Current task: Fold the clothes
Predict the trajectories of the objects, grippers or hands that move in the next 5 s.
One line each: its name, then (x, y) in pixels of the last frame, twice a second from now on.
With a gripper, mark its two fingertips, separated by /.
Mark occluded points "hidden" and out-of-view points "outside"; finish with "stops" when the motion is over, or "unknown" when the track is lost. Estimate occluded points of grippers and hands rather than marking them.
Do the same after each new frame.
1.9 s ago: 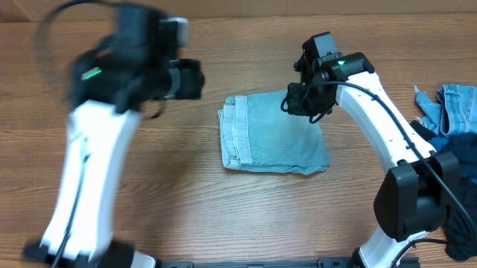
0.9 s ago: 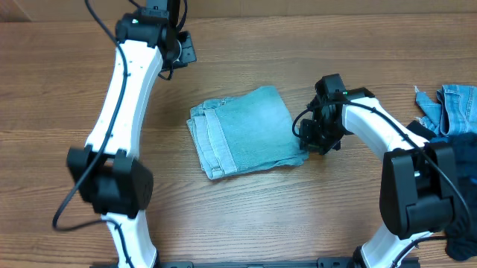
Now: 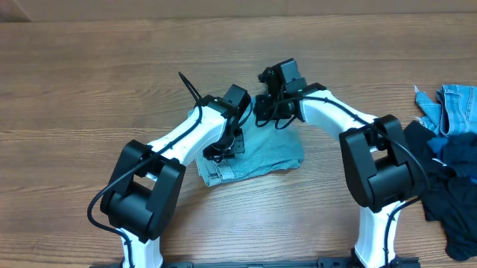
folded light blue denim shorts: (244, 140) (228, 152) (215, 149) (208, 147) (208, 147) (208, 147) (208, 147) (208, 147) (215, 147) (210, 120) (124, 68)
robot's left gripper: (224, 156)/(224, 156) (193, 126)/(200, 124) (173, 137)/(176, 136) (195, 118)/(195, 118) (186, 141)/(200, 140) (128, 149)/(156, 126) (146, 175)/(165, 155) (160, 170)/(181, 152) (173, 162)/(185, 152) (190, 143)/(191, 142) (111, 55)/(111, 53)
robot's right gripper: (256, 111)/(256, 111) (283, 108)/(283, 108) (288, 154)/(288, 154) (303, 128)/(307, 129) (319, 105)/(326, 108) (309, 107)/(340, 116) (309, 112)/(340, 122) stops

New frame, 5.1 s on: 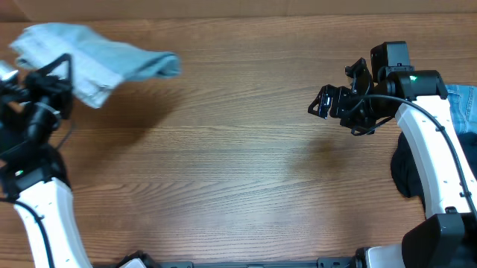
folded light blue denim shorts: (89, 61) (57, 80) (26, 78) (43, 87) (60, 95) (67, 98) (65, 99) (64, 106) (60, 102) (60, 102) (47, 110)
robot's left gripper: (70, 61)/(70, 59) (33, 82)/(33, 80) outside (29, 77)/(29, 75) (39, 112)/(30, 89) (38, 129)/(37, 104) (61, 98)/(71, 93) (68, 133)/(78, 126) (109, 93)/(109, 93) (110, 95)/(111, 95) (93, 96)/(109, 88)
robot's right gripper: (309, 110)/(340, 123) (309, 110)/(340, 123) (309, 110)/(340, 123) (309, 110)/(340, 123) (309, 110)/(340, 123) (309, 110)/(340, 123) (309, 110)/(340, 123) (309, 105)/(340, 116) (310, 92)/(317, 95) (318, 101)/(318, 101) (318, 104)/(318, 104)

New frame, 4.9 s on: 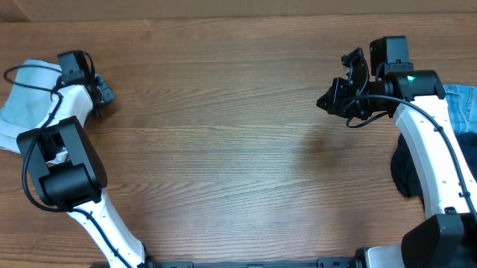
folded light blue denim shorts: (46, 110) (48, 111) (48, 111) (48, 111) (48, 111) (51, 112) (57, 113) (61, 112) (61, 113) (60, 113) (58, 117)
robot's left gripper: (95, 101)/(103, 96) (25, 118)/(42, 106) outside (8, 135)/(8, 135) outside outside (17, 148)/(17, 148) outside (56, 61)/(58, 60) (48, 141)/(49, 141) (42, 98)/(44, 96)
robot's right gripper: (318, 104)/(318, 104) (318, 104)/(320, 104) (318, 107)/(319, 107) (319, 110)/(319, 110) (319, 109)/(319, 109) (319, 112)/(319, 112) (319, 109)/(319, 109) (318, 97)/(319, 97) (298, 104)/(298, 104) (291, 121)/(291, 121) (290, 120)/(291, 120)

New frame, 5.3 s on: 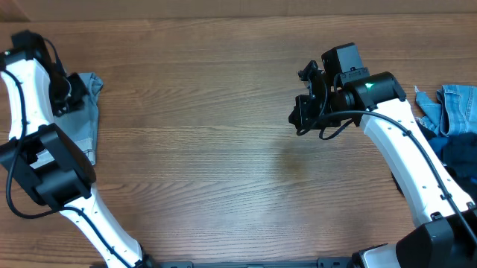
folded light blue denim shorts: (57, 120) (57, 120) (55, 118) (51, 113) (49, 112) (49, 112) (62, 104) (77, 94) (81, 92) (71, 100) (69, 100)
robot's left gripper: (81, 106)/(82, 105) (78, 126)/(83, 122) (71, 113)/(71, 113) (73, 109)/(73, 109) (64, 72)/(65, 71) (58, 93)/(58, 93) (102, 71)/(102, 71) (65, 62)/(68, 61) (63, 103)/(63, 103) (50, 113)/(54, 110) (25, 34)/(53, 24)
robot's right gripper: (290, 120)/(291, 120) (292, 120)/(292, 120) (292, 119)/(292, 119) (291, 114)/(291, 114) (290, 112)/(290, 112) (290, 112)/(290, 112) (290, 113)/(290, 113) (290, 114)/(290, 114) (290, 113)/(290, 113) (290, 113)/(290, 113) (300, 77)/(300, 77)

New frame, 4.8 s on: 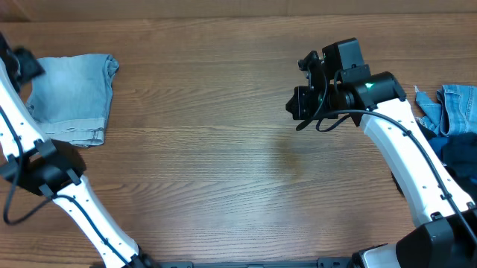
robot's left gripper: (22, 89)/(42, 76) (123, 37)/(157, 42) (123, 84)/(180, 99) (123, 84)/(180, 99) (123, 84)/(180, 99) (123, 84)/(180, 99) (112, 73)/(170, 84) (128, 121)/(175, 133) (144, 160)/(183, 170) (145, 156)/(184, 166) (145, 156)/(184, 166)
robot's right gripper: (288, 109)/(288, 109) (379, 79)/(379, 79) (409, 79)/(452, 107) (409, 82)/(451, 110) (360, 165)/(394, 180) (348, 170)/(380, 182) stops

